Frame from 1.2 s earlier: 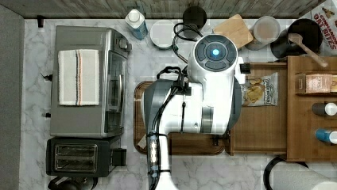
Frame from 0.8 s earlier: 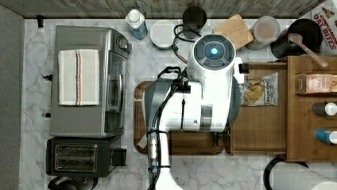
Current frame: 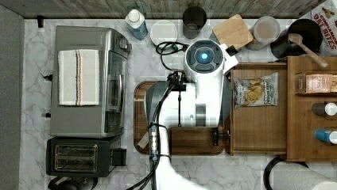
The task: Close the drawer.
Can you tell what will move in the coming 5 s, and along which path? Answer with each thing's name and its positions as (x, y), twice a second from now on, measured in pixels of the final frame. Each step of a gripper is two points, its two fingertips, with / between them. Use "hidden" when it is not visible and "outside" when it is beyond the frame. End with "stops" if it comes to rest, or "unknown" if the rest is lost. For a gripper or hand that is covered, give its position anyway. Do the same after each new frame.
wooden drawer with black handle: (258, 108) (258, 108) (258, 108) (258, 108) (258, 108) (259, 108) (262, 108) (271, 108) (291, 108) (313, 108) (313, 108)
bag of potato chips: (256, 91) (256, 91) (256, 91) (256, 91) (257, 91) (257, 91) (260, 92) (270, 92) (278, 92) hidden hidden
gripper: (205, 84)/(200, 83) (202, 87)/(198, 88) (203, 90)/(198, 91) (203, 96)/(198, 97) (205, 97)/(200, 98) (212, 99)/(208, 99) (216, 100)/(212, 100) (222, 100)/(218, 101) (245, 99)/(241, 100) (269, 99)/(265, 100) (269, 100)/(265, 101)

